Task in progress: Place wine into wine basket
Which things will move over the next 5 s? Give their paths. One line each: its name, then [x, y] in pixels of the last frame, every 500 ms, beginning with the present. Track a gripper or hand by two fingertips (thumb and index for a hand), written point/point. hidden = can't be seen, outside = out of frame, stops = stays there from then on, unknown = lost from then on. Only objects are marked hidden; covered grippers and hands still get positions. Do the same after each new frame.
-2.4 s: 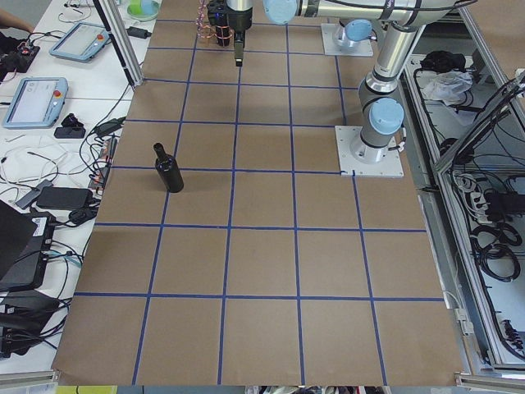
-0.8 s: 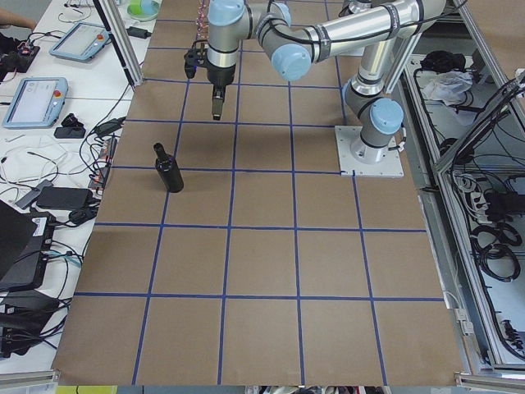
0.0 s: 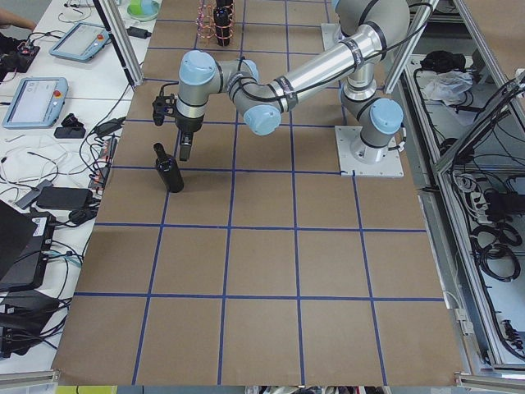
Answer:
dark wine bottle: [168, 171] [168, 171] [168, 171] [169, 170] [170, 169] [171, 168] [190, 120] [206, 100] [221, 89] [236, 77] [238, 78]
robot's left gripper: [181, 158]/[183, 137] [169, 157]/[172, 138] [158, 160]/[162, 143] [157, 160]/[161, 145] [158, 156]/[161, 147] [161, 151]/[163, 143] [176, 104]/[177, 97] [207, 70]/[207, 64] [224, 58]/[222, 53] [232, 61]/[229, 56] [233, 61]/[231, 56]

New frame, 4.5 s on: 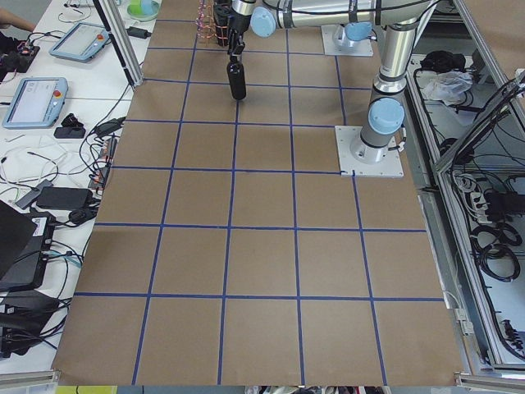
person's hand: [30, 32]/[34, 30] [30, 32]/[34, 30] [30, 32]/[34, 30] [27, 35]/[32, 33] [22, 41]/[28, 39] [17, 47]/[23, 45] stops
robot's left gripper: [232, 61]/[229, 56] [233, 61]/[231, 56] [234, 62]/[232, 57] [235, 63]/[232, 56] [234, 61]/[230, 52] [225, 44]/[223, 33] [227, 59]/[229, 45] [232, 70]/[236, 56] [234, 72]/[240, 57] stops
robot's right gripper: outside outside outside outside outside outside outside [239, 9]/outside [242, 32]/[242, 19] [245, 50]/[245, 38] [245, 60]/[245, 47]

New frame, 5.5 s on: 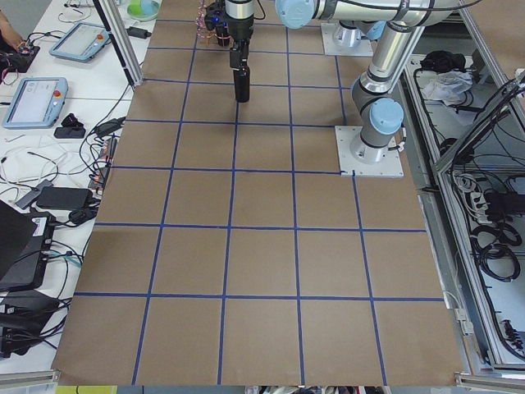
dark wine bottle: [241, 80] [241, 80] [240, 80] [240, 81] [241, 81] [241, 81] [241, 81] [241, 81] [240, 81] [239, 70] [235, 51]
robot's right gripper: [244, 66]/[243, 54] [244, 68]/[244, 58] [244, 66]/[244, 63] [245, 66]/[245, 63] [245, 67]/[245, 57] [243, 68]/[243, 56] [242, 69]/[241, 57] [241, 68]/[241, 62] [240, 65]/[240, 61] [240, 61]/[239, 57] [237, 40]/[236, 36]

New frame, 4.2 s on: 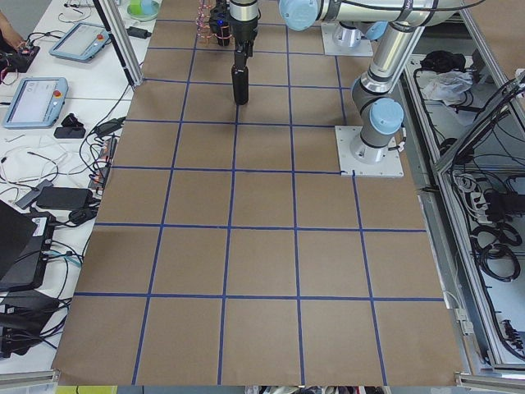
dark wine bottle: [240, 81] [237, 62] [234, 43] [231, 30] [228, 25] [226, 20] stops
robot's right gripper: [240, 63]/[240, 59] [239, 57]/[238, 52] [235, 25]/[233, 21] outside outside outside outside outside outside outside outside

